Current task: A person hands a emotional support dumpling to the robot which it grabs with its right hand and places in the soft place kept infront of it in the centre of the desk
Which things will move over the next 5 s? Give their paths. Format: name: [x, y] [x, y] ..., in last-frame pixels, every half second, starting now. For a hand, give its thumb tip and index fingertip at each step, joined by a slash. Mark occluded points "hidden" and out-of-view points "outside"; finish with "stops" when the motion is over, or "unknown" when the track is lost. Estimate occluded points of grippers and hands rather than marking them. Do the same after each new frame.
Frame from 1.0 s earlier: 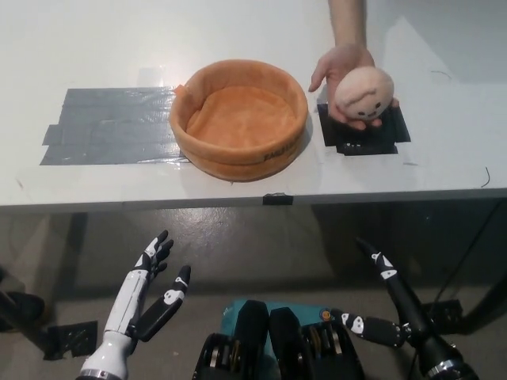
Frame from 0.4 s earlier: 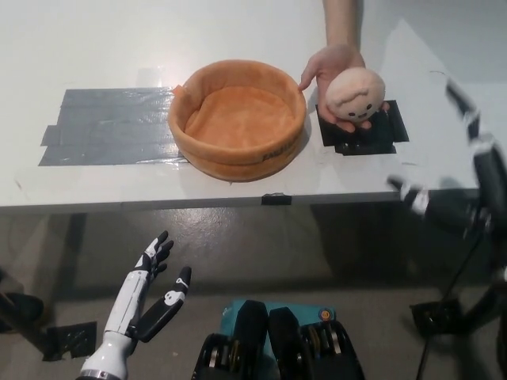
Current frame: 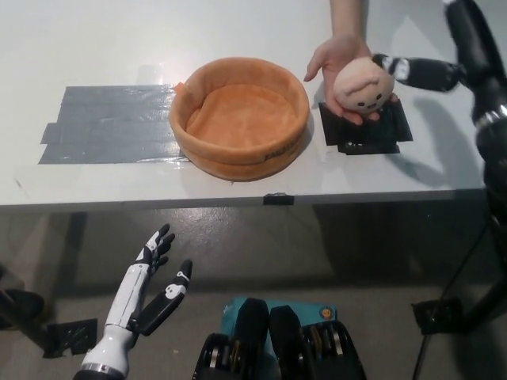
pale pink plush dumpling: [364, 85] [362, 76] [362, 74] [365, 79] [363, 85] [367, 68] [351, 17] [297, 18] [248, 87] [235, 121] [235, 131]
left white robot hand: [189, 261]/[167, 226] [190, 256]/[168, 221] [191, 253]/[168, 217] [193, 247]/[170, 211] [193, 244]/[170, 209] [193, 242]/[170, 206] [193, 240]/[170, 204] [194, 240]/[171, 204] [198, 238]/[175, 202] stops
right black robot hand: [375, 59]/[432, 0] [342, 64]/[364, 2] [332, 97]/[346, 14] [342, 108]/[357, 37] [346, 83]/[364, 52] [344, 61]/[359, 28] [335, 9]/[350, 3] [283, 15]/[297, 9] [232, 71]/[242, 42] [211, 84]/[228, 23] [226, 63]/[260, 4]
human hand: [307, 79]/[360, 123] [305, 70]/[354, 112] [306, 68]/[339, 108] [308, 68]/[332, 117] [308, 64]/[328, 117] [311, 58]/[335, 108] outside outside outside outside outside

